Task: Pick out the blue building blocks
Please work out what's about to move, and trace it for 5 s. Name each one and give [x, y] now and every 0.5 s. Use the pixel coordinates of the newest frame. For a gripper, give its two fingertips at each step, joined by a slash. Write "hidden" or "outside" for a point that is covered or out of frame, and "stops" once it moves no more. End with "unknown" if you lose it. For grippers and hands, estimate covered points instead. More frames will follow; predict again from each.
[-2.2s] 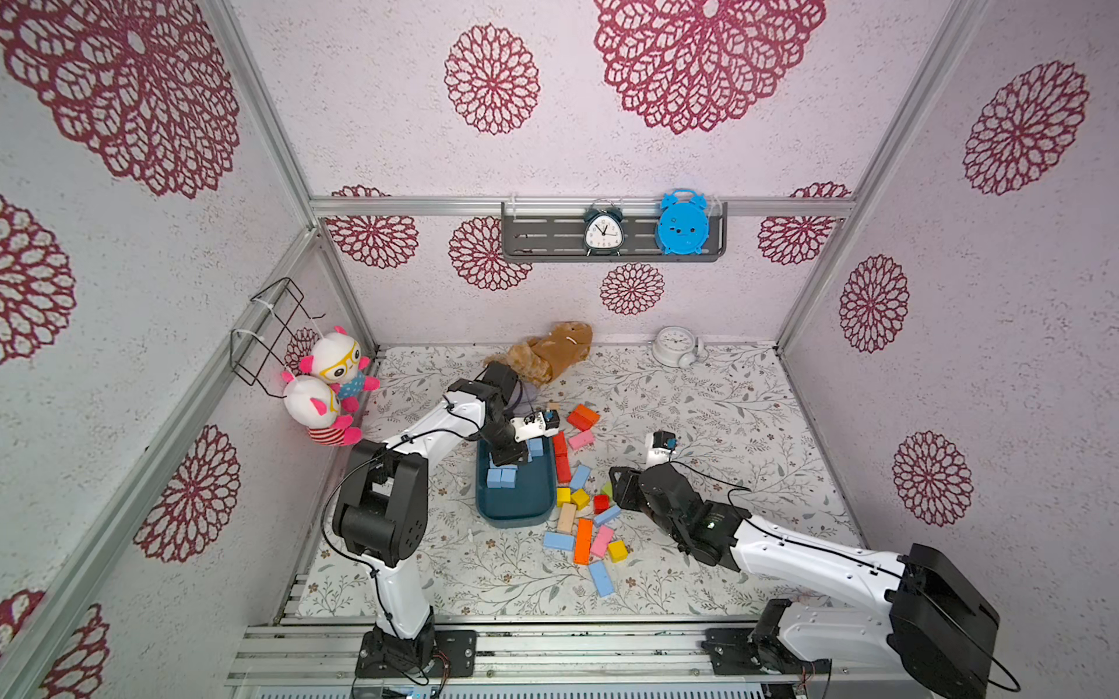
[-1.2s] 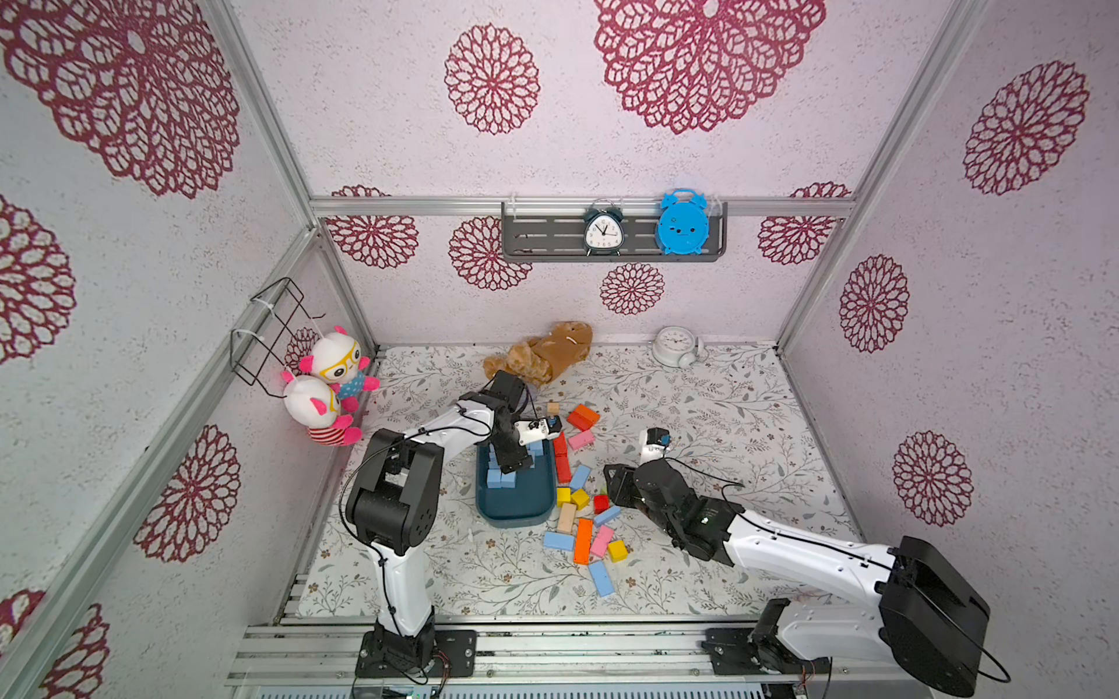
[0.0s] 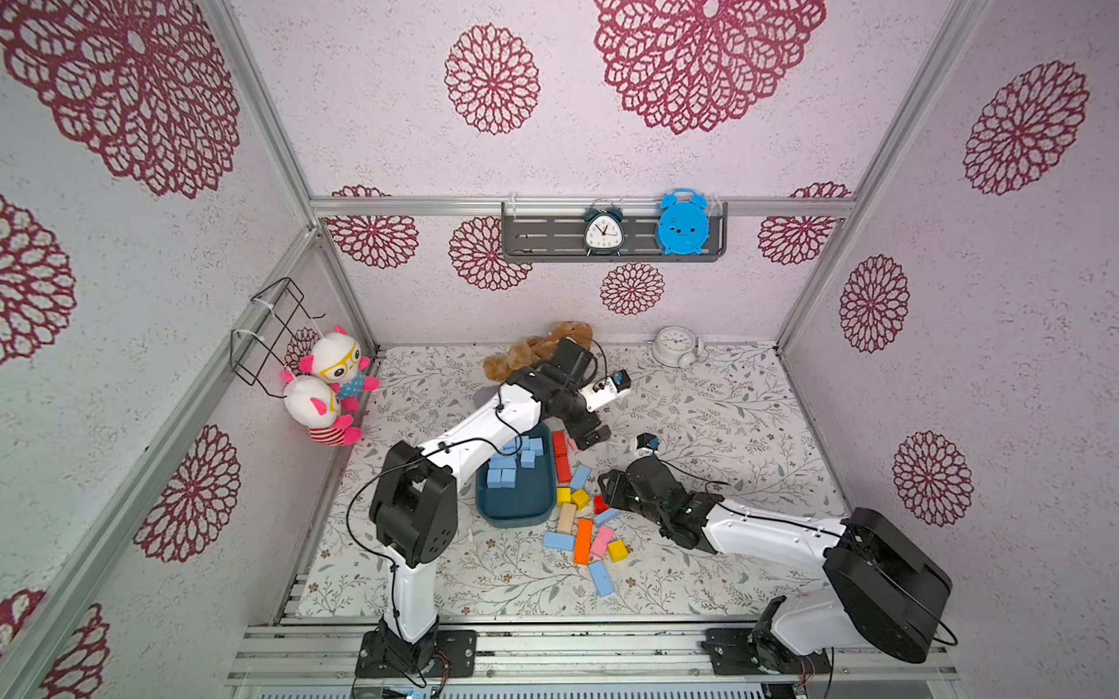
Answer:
small light blue block: hidden [634, 481] [638, 486] [641, 488] [645, 486] [572, 442] [524, 477] [511, 487] [503, 495] stops
robot's left gripper: [586, 399]/[605, 436] [605, 417]/[614, 452] [621, 439]/[622, 473] [634, 471]/[629, 497] [633, 477]/[631, 488] [564, 437]/[566, 449] [503, 481]/[507, 493] [497, 485]/[500, 497] [494, 475]/[502, 499] [526, 457]/[537, 476] [524, 492]/[530, 509]
robot's right gripper: [599, 478]/[618, 483] [630, 486]/[650, 493] [660, 494]/[679, 504] [663, 496]/[683, 505] [660, 499]/[680, 509] [624, 472]/[644, 479] [580, 466]/[599, 469] [573, 469]/[593, 472] [574, 469]/[593, 472] [588, 470]/[608, 473] [592, 471]/[612, 474]

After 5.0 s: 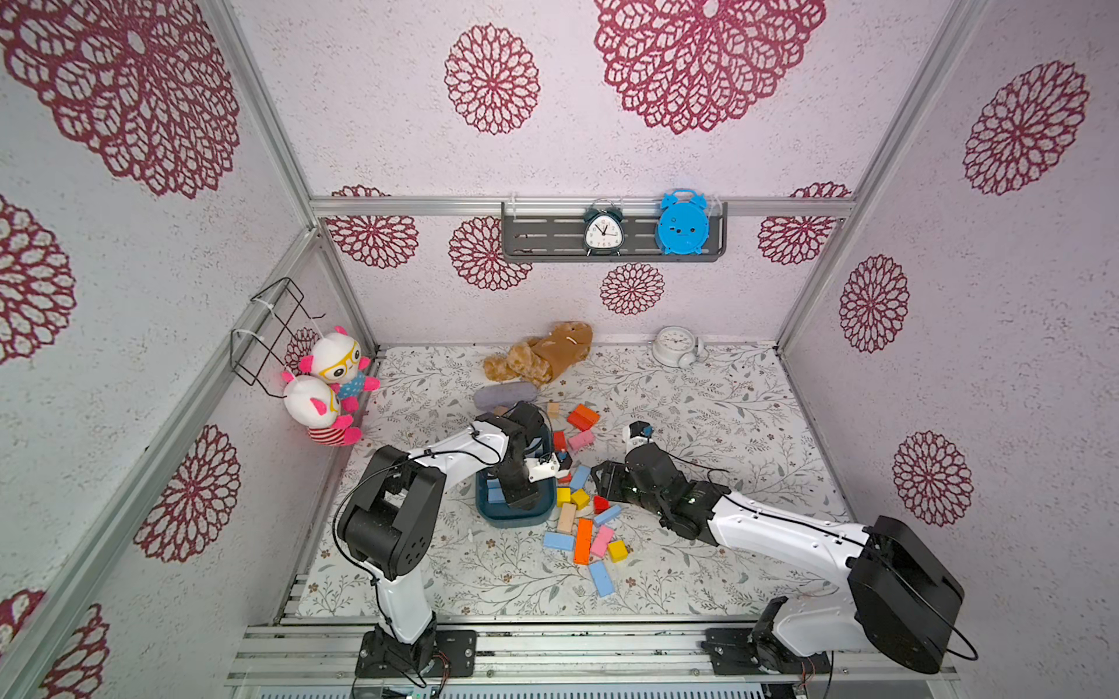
robot's left gripper: [524, 492]/[530, 509] [525, 450]/[538, 466] [522, 428]/[542, 448] [518, 433]/[539, 456] [511, 433]/[531, 457] [516, 424]/[540, 449] [561, 431]/[568, 464] [577, 452]/[576, 486] [582, 463]/[579, 495] [582, 467]/[579, 491] [588, 452]/[588, 478]
robot's right gripper: [592, 471]/[612, 474] [592, 471]/[612, 474] [593, 470]/[613, 473] [593, 469]/[612, 473] [593, 469]/[612, 473] [593, 469]/[613, 473] [604, 475]/[624, 479] [611, 475]/[634, 480] [617, 477]/[639, 482] [620, 478]/[641, 483] [622, 460]/[638, 468]

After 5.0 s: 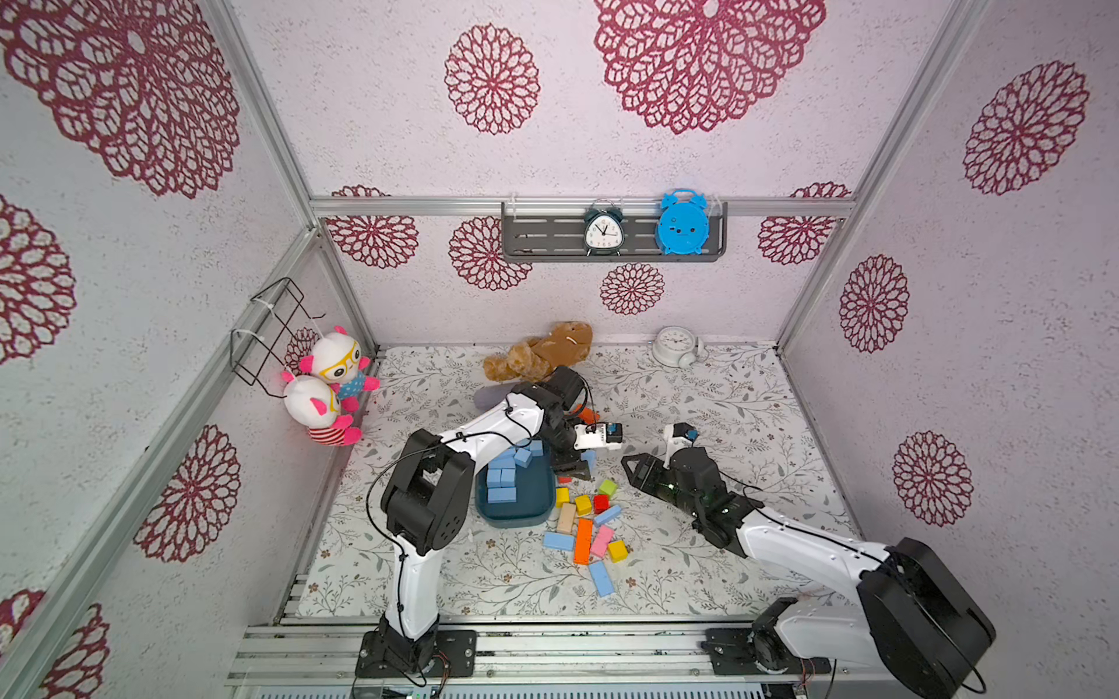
light blue rectangular block: [589, 461] [598, 460] [613, 456] [619, 446] [624, 439] [624, 437] [623, 435] [618, 437] [606, 450] [606, 458] [614, 456]
robot's left gripper: [588, 452]/[588, 478] [597, 453]/[596, 479] [597, 430]/[607, 461] [588, 433]/[610, 447] [600, 441]/[619, 450] [606, 445]/[624, 454] [614, 451]/[623, 456] [610, 451]/[619, 457] [593, 461]/[599, 473] [589, 441]/[601, 468] [605, 431]/[617, 459]
robot's right gripper: [622, 460]/[638, 468] [597, 458]/[605, 464] [610, 449]/[614, 451] [619, 439]/[623, 442] [622, 437]/[626, 440] [623, 433]/[627, 436] [619, 433]/[623, 435] [615, 432]/[623, 438] [608, 440]/[615, 444] [613, 445]/[616, 447] [620, 446]/[623, 448]

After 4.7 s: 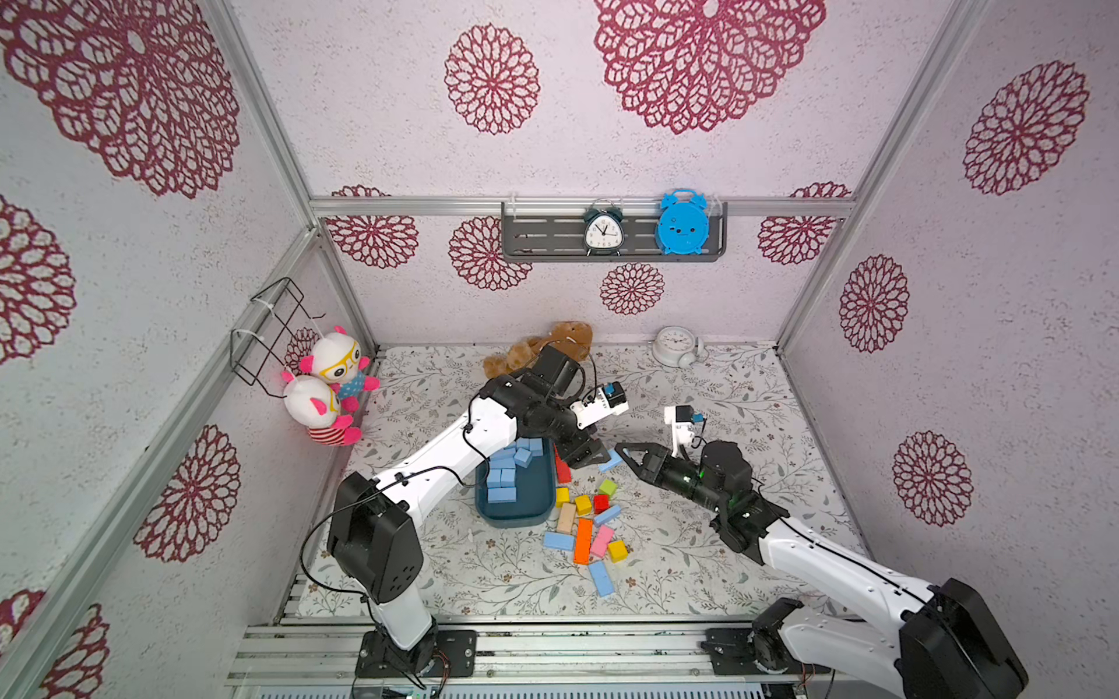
light blue rectangular block: [610, 460] [616, 453] [622, 447] [550, 449] [528, 478] [530, 491] stops
robot's left gripper: [595, 432]/[608, 460] [609, 436]/[621, 464] [610, 445]/[616, 458] [508, 459]/[513, 469] [527, 475]/[530, 489] [533, 462]/[538, 481] [576, 424]/[584, 452] [620, 462]/[623, 493] [628, 464]/[634, 495] [620, 477]/[628, 507] [615, 479]/[624, 510]
robot's right gripper: [617, 446]/[620, 448] [620, 445]/[624, 446] [619, 438]/[626, 443] [631, 448]/[644, 456] [628, 451]/[642, 459] [629, 451]/[642, 459] [640, 465]/[655, 473] [648, 491]/[663, 499] [658, 506]/[672, 514] [667, 498]/[678, 506] [680, 496]/[690, 503]

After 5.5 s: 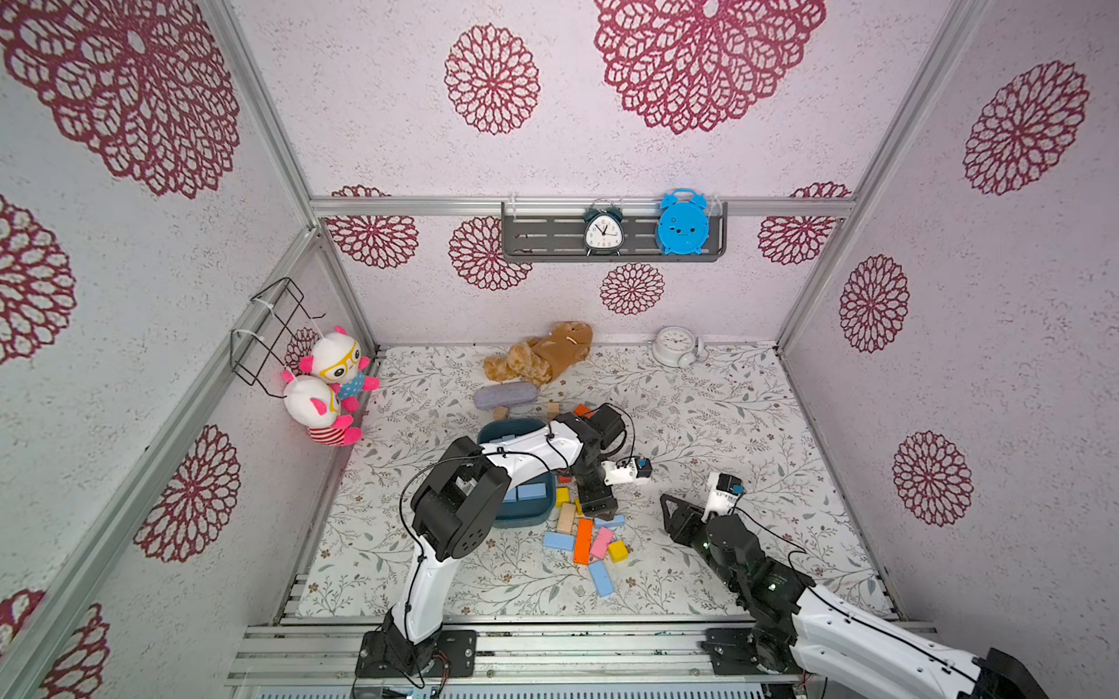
light blue rectangular block: [608, 521] [608, 521] [608, 521] [608, 521] hidden [604, 493] [582, 467] [548, 466] [527, 476] stops
robot's left gripper: [604, 491]/[609, 519] [612, 487]/[613, 521] [619, 497]/[619, 524] [616, 511]/[616, 529] [623, 511]/[623, 519] [618, 488]/[619, 494] [594, 453]/[597, 459] [548, 457]/[551, 462] [525, 471]/[526, 478] [532, 456]/[535, 475] [539, 456]/[543, 479]
robot's right gripper: [662, 498]/[678, 504] [662, 493]/[678, 498] [667, 492]/[683, 498] [671, 492]/[687, 498] [673, 495]/[688, 500] [665, 498]/[680, 503] [643, 489]/[658, 493] [632, 482]/[646, 485] [618, 477]/[632, 480] [613, 475]/[627, 478] [622, 474]/[636, 477]

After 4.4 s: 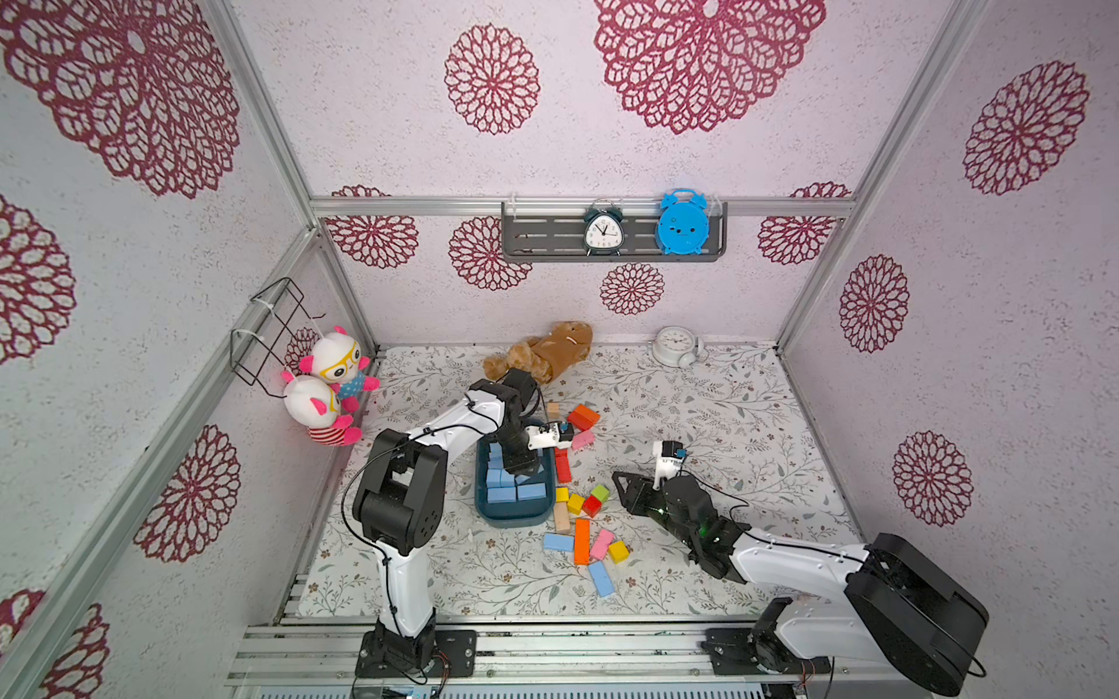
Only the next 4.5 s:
light blue rectangular block: [558, 542] [558, 542] [558, 542] hidden hidden hidden hidden [547, 486] [531, 496] [510, 509]
robot's left gripper: [530, 458]/[533, 475] [534, 453]/[538, 474] [572, 497]/[571, 528] [562, 519]/[561, 556] [568, 522]/[566, 554] [567, 528]/[563, 561] [564, 530]/[562, 550] [564, 516]/[563, 531] [517, 476]/[519, 492] [523, 479]/[525, 506]
robot's right gripper: [613, 475]/[627, 478] [619, 473]/[633, 476] [639, 485]/[654, 488] [636, 486]/[652, 490] [640, 488]/[655, 492] [640, 489]/[655, 492] [639, 487]/[653, 490] [638, 488]/[652, 491] [629, 484]/[644, 487] [627, 484]/[642, 487]

